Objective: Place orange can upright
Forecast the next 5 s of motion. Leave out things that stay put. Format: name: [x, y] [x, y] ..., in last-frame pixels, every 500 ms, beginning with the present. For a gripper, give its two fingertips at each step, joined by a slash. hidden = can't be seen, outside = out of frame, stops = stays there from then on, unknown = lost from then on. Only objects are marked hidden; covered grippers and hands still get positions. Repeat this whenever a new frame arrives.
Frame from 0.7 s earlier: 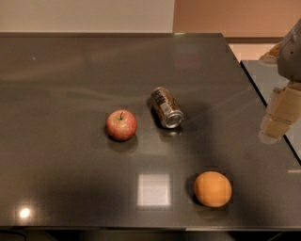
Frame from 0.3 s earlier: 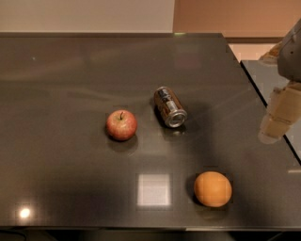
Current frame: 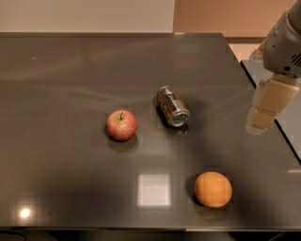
orange soda can: [173, 106] [179, 105] [182, 104] [178, 105] [176, 106] [176, 106] [177, 106] [178, 103] [177, 95] [175, 86] [177, 79]
robot gripper: [254, 131]/[252, 57] [221, 111]/[233, 56] [190, 99]/[212, 57] [173, 95]/[213, 66] [160, 96]/[209, 73] [154, 100]/[202, 81] [157, 104]/[193, 89] [159, 103]/[185, 91] [157, 94]/[182, 83] [155, 83]/[177, 73] [157, 76]/[174, 65]

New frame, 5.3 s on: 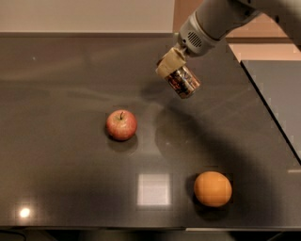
orange soda can: [179, 76] [182, 75] [184, 78] [194, 78] [204, 80] [211, 84] [213, 88] [212, 89] [212, 91] [213, 94] [214, 97]
robot gripper: [160, 74]/[172, 61] [165, 74]/[174, 56] [169, 77]/[181, 55] [182, 76]/[194, 53] [193, 77]/[206, 56] [200, 79]/[214, 60] [202, 82]/[217, 64] [202, 84]/[217, 66] [201, 86]/[216, 69] [201, 92]/[220, 68] [200, 105]/[231, 64]

